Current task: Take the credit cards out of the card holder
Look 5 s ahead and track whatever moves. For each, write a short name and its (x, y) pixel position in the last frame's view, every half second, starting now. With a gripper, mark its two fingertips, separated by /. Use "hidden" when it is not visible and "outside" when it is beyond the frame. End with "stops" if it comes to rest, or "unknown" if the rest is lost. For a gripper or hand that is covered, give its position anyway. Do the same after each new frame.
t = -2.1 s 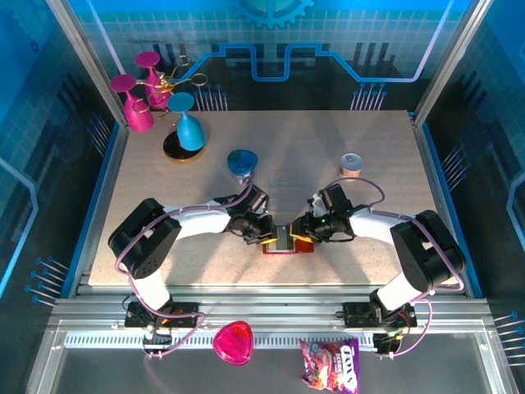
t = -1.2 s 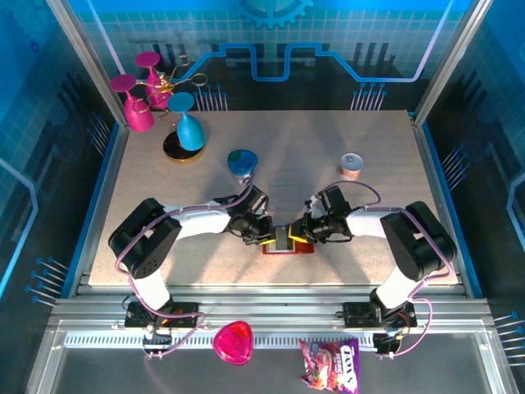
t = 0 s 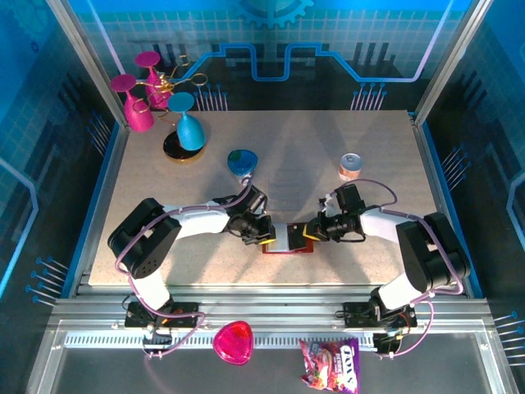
black credit card: (296, 236) (298, 236) (298, 236) (299, 232) (300, 221) (299, 207) (297, 195) (291, 185) (289, 185) (286, 186) (284, 193)
robot's left gripper: (271, 239)/(273, 239) (271, 239)/(273, 239) (271, 239)/(274, 239) (271, 239)/(273, 239) (267, 239)/(269, 239) (263, 239)/(267, 238) (261, 234)/(266, 232) (255, 232)/(259, 230) (253, 232)/(257, 231) stops
robot's right gripper: (305, 234)/(305, 234) (307, 233)/(307, 233) (302, 234)/(304, 234) (304, 233)/(304, 233) (305, 220)/(305, 220) (303, 203)/(303, 203) (301, 191)/(301, 191) (293, 183)/(293, 183) (290, 183)/(290, 183) (287, 181)/(287, 181) (285, 190)/(285, 190)

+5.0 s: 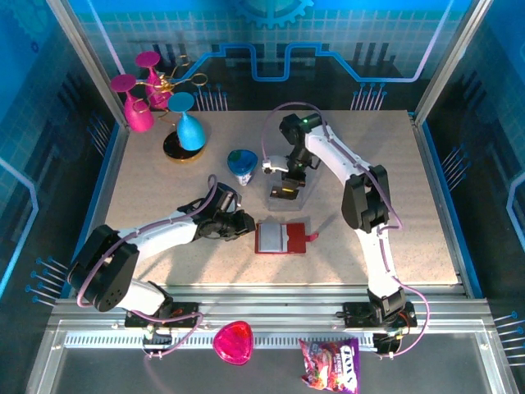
robot's left gripper: (250, 230)/(254, 228) (250, 230)/(253, 228) (249, 231)/(253, 229) (250, 233)/(254, 231) (255, 236)/(258, 234) (256, 237)/(257, 236) (255, 239)/(256, 238) (255, 240)/(256, 239) (255, 240)/(256, 239) (258, 232)/(260, 230) (262, 237)/(267, 234)
robot's right gripper: (285, 190)/(285, 190) (286, 200)/(286, 200) (285, 199)/(285, 195) (284, 187)/(285, 183) (281, 204)/(284, 203) (277, 226)/(280, 226) (267, 235)/(274, 236) (269, 239)/(277, 240) (272, 239)/(280, 240) stops

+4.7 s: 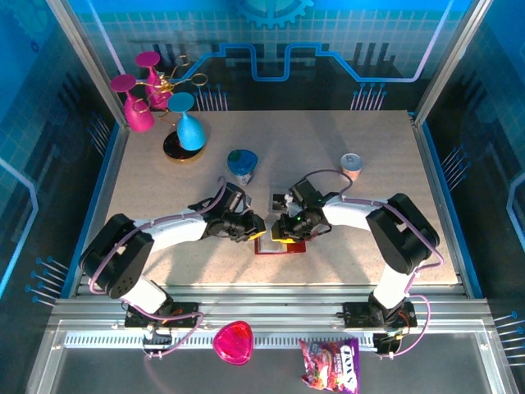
robot's left gripper: (261, 233)/(265, 231) (263, 236)/(268, 232) (265, 236)/(270, 233) (269, 232)/(274, 228) (284, 226)/(292, 221) (288, 232)/(299, 226) (283, 233)/(293, 227) (268, 236)/(276, 231) (264, 240)/(268, 237) stops
robot's right gripper: (274, 239)/(280, 240) (274, 238)/(281, 241) (275, 238)/(282, 240) (281, 232)/(287, 235) (295, 222)/(301, 225) (301, 224)/(308, 227) (297, 226)/(303, 229) (283, 235)/(288, 237) (277, 239)/(280, 241) stops

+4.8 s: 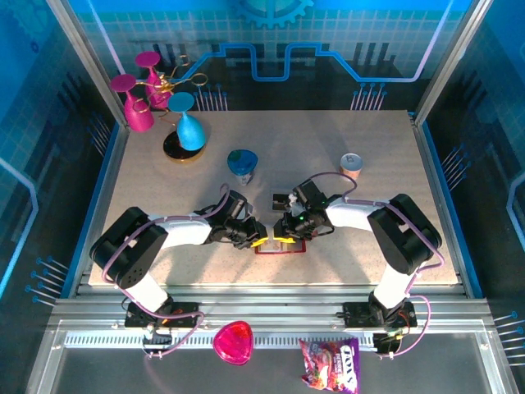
pale pink credit card: (272, 238) (273, 238) (274, 238) (274, 238) (275, 238) (276, 238) (277, 238) (282, 237) (290, 236) (290, 232) (291, 228)
robot's right gripper: (275, 238)/(280, 239) (277, 236)/(283, 238) (281, 232)/(286, 234) (281, 230)/(285, 232) (281, 236)/(285, 237) (281, 236)/(283, 237) (282, 235)/(283, 235) (289, 233)/(289, 233) (296, 233)/(296, 233) stops

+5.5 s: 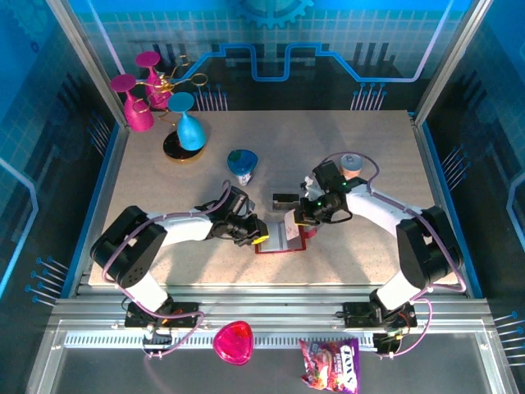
pale pink credit card: (291, 225) (291, 204) (291, 192) (288, 182) (286, 184) (286, 190) stops
robot's left gripper: (265, 238)/(268, 236) (259, 229)/(263, 226) (256, 231)/(259, 229) (253, 228)/(257, 226) (253, 228)/(256, 225) (251, 227)/(254, 225) (251, 227)/(254, 225) (251, 227)/(254, 225) (251, 228)/(254, 225) (254, 228)/(257, 225) (257, 229)/(260, 226)
robot's right gripper: (295, 222)/(295, 222) (294, 199)/(294, 199) (293, 189)/(293, 189) (290, 179)/(290, 179) (287, 180)/(287, 180) (286, 188)/(286, 188) (286, 192)/(286, 191) (286, 195)/(286, 191) (287, 191)/(287, 186) (283, 192)/(285, 187) (283, 195)/(288, 192)

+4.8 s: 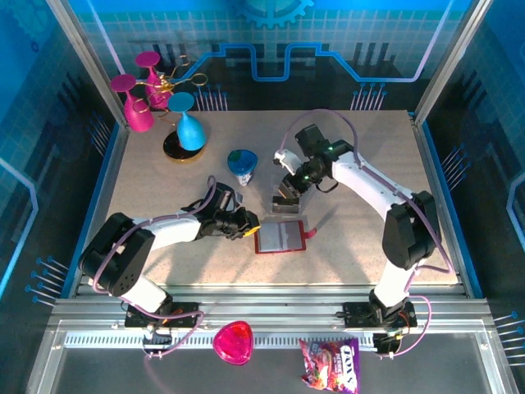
robot's left gripper: (256, 228)/(259, 226) (257, 229)/(260, 227) (258, 232)/(261, 229) (259, 234)/(261, 232) (257, 238)/(258, 237) (258, 237)/(259, 236) (258, 237)/(259, 236) (258, 237)/(260, 236) (259, 232)/(262, 230) (263, 232)/(269, 227) (266, 232)/(271, 228)
robot's right gripper: (282, 192)/(286, 189) (279, 204)/(284, 203) (274, 224)/(277, 224) (272, 229)/(275, 230) (271, 229)/(274, 230) (271, 231)/(275, 233) (271, 234)/(278, 236) (276, 233)/(283, 235) stops

